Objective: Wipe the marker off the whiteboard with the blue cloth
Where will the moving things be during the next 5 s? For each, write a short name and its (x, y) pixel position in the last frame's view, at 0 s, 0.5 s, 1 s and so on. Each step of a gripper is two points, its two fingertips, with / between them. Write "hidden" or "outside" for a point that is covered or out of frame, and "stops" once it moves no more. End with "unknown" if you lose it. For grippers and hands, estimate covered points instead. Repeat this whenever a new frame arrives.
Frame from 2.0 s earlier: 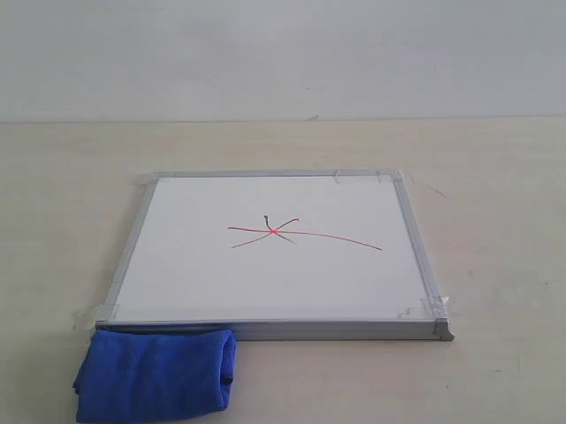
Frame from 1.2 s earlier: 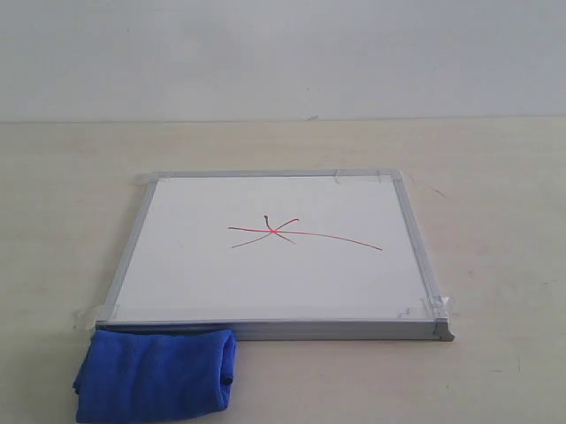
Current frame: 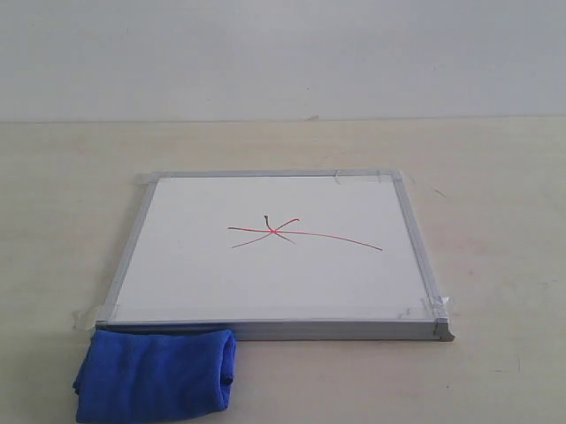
blue cloth: (156, 375) (156, 375) (156, 375) (156, 375) (156, 375) (156, 375) (148, 366) (133, 310) (177, 193) (232, 234) (287, 209)
robot's right gripper: outside (536, 166)/(536, 166) (288, 232)/(288, 232) (119, 344)/(131, 326) (126, 418)/(168, 357) (133, 412)/(175, 356) (157, 384)/(159, 381) (106, 307)/(108, 305) (198, 173)/(199, 172) (217, 250)/(218, 249) (273, 214)/(274, 213)

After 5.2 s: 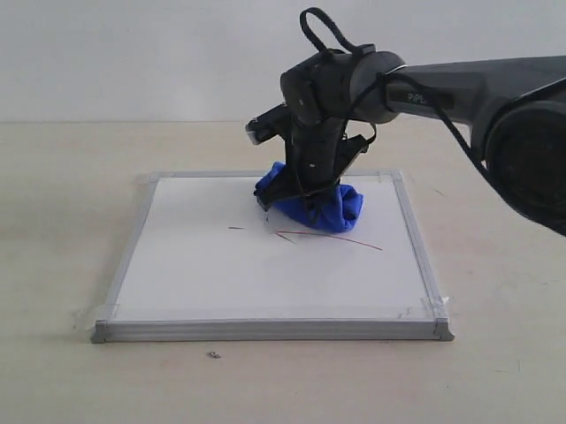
blue cloth: (310, 200) (247, 214) (212, 220) (209, 217) (231, 207) (221, 214) (251, 218) (340, 218) (385, 221) (377, 231) (288, 232)
robot's right gripper: (311, 207)/(311, 207) (169, 246)/(170, 245) (275, 206)/(276, 206) (253, 205)/(253, 204) (236, 207)/(237, 206) (270, 208)/(271, 207) (207, 236)/(208, 236) (348, 226)/(349, 226) (387, 243)/(387, 243) (354, 245)/(355, 245) (293, 230)/(294, 230)

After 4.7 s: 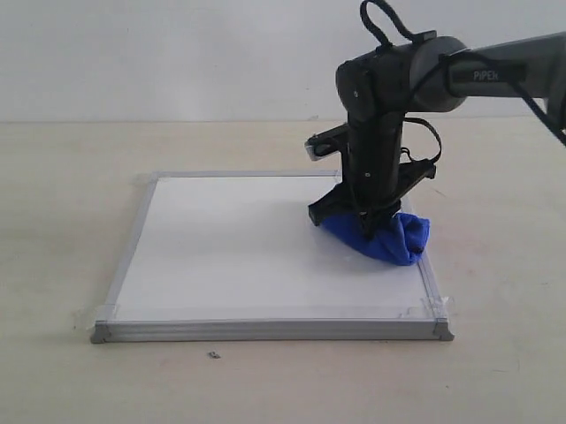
blue cloth: (376, 233) (230, 231) (302, 215) (391, 218) (458, 223) (444, 216) (451, 235) (457, 233) (466, 245) (457, 247) (453, 246)
robot's right gripper: (367, 239)/(368, 239) (226, 238)/(227, 238) (301, 221)/(302, 221) (420, 169)/(421, 169) (448, 228)/(450, 228) (435, 202)/(436, 202) (447, 234)/(448, 235) (453, 225)/(454, 226) (464, 237)/(465, 238) (447, 240)/(448, 240) (427, 228)/(475, 253)

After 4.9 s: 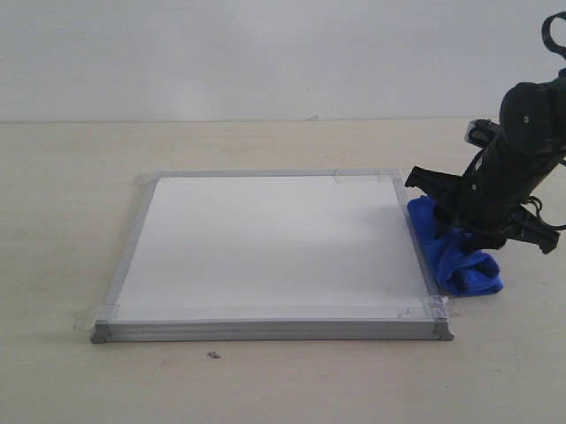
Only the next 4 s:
robot's right gripper: (437, 233)/(464, 247) (432, 193)/(477, 213) (543, 126)/(545, 126) outside outside outside outside stops

